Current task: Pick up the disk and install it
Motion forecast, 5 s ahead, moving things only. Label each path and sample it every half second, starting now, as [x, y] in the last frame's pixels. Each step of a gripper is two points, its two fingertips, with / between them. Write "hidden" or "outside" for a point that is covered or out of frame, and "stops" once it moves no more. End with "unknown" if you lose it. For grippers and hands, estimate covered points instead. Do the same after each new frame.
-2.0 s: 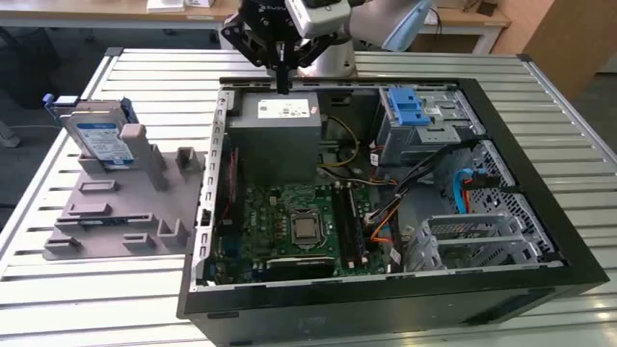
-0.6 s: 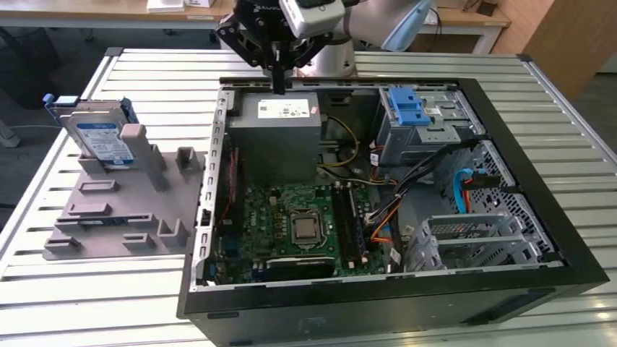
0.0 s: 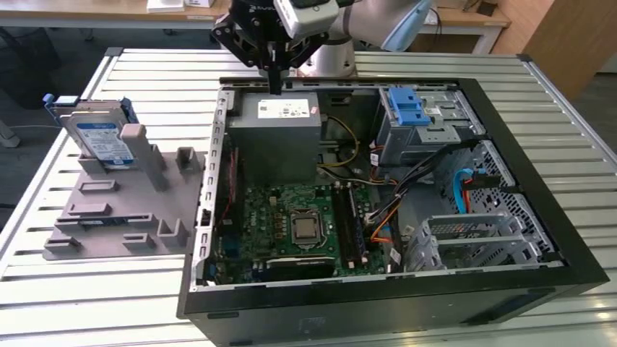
gripper: [279, 92]/[279, 92] [278, 92]/[277, 92] [275, 93]/[275, 93] [273, 93]/[272, 93] [271, 93]/[270, 93] [269, 93]/[269, 93] [268, 94]/[267, 93] [266, 94]/[266, 94] stops

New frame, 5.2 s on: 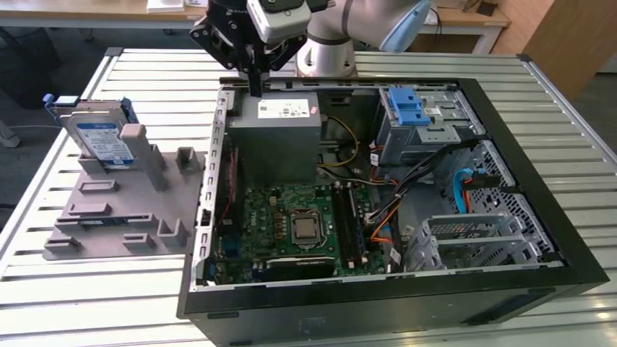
gripper: [261, 95]/[260, 95] [259, 95]/[259, 95] [258, 95]/[258, 95] [257, 95]/[256, 95] [255, 96]/[255, 96] [254, 96]/[253, 96] [252, 96]/[252, 96] [251, 96]/[250, 96] stops

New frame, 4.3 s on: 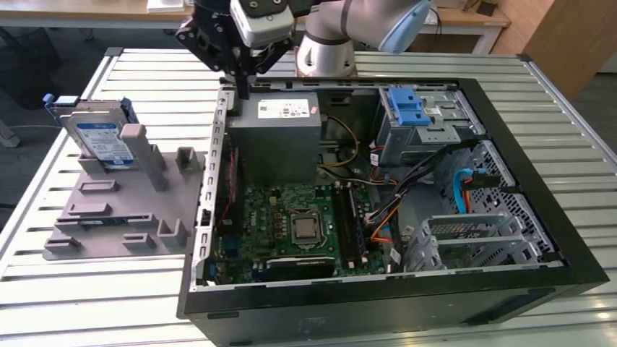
gripper: [248, 97]/[248, 97] [247, 97]/[246, 97] [245, 97]/[245, 97] [244, 98]/[244, 98] [242, 98]/[242, 98] [241, 98]/[240, 98] [239, 99]/[239, 98] [238, 99]/[237, 99] [236, 99]/[236, 99] stops

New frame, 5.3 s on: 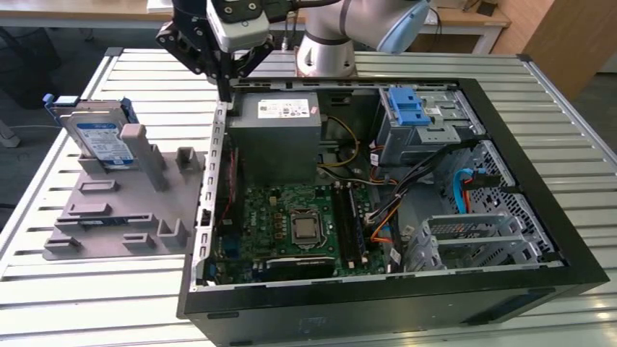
gripper: [232, 100]/[231, 100] [230, 100]/[229, 100] [228, 100]/[228, 100] [226, 100]/[226, 100] [223, 101]/[223, 101] [215, 100]/[215, 100] [210, 99]/[209, 99] [209, 99]/[209, 99] [208, 99]/[207, 99] [205, 99]/[204, 99] [202, 99]/[202, 99]

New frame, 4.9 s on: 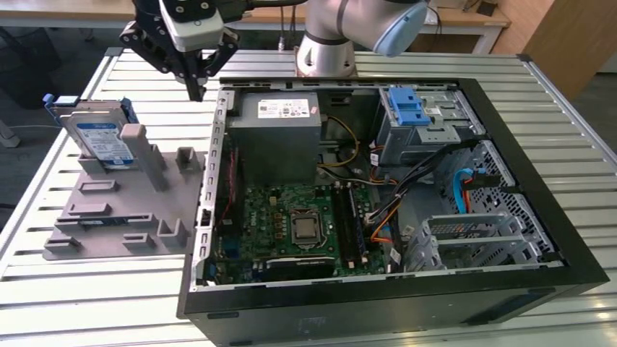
gripper: [203, 99]/[202, 99] [200, 99]/[200, 99] [198, 99]/[198, 99] [196, 99]/[195, 99] [194, 100]/[193, 100] [190, 101]/[190, 101] [189, 101]/[189, 101] [186, 101]/[186, 101] [183, 101]/[183, 101] stops

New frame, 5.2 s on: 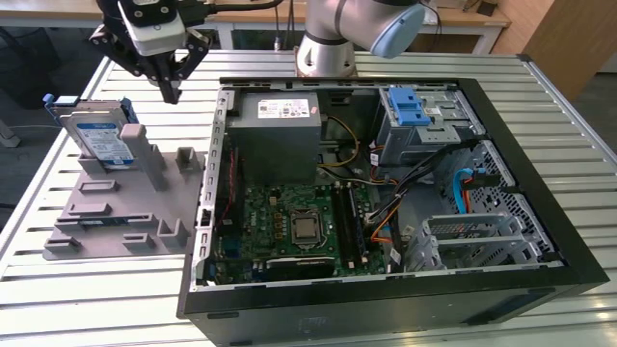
gripper: [178, 102]/[177, 102] [170, 98]/[170, 98] [156, 94]/[155, 94] [140, 93]/[139, 93] [124, 92]/[123, 92] [108, 92]/[108, 92] [99, 91]/[99, 91] [93, 91]/[92, 91] [81, 90]/[81, 90] [72, 88]/[71, 88] [64, 88]/[64, 88]

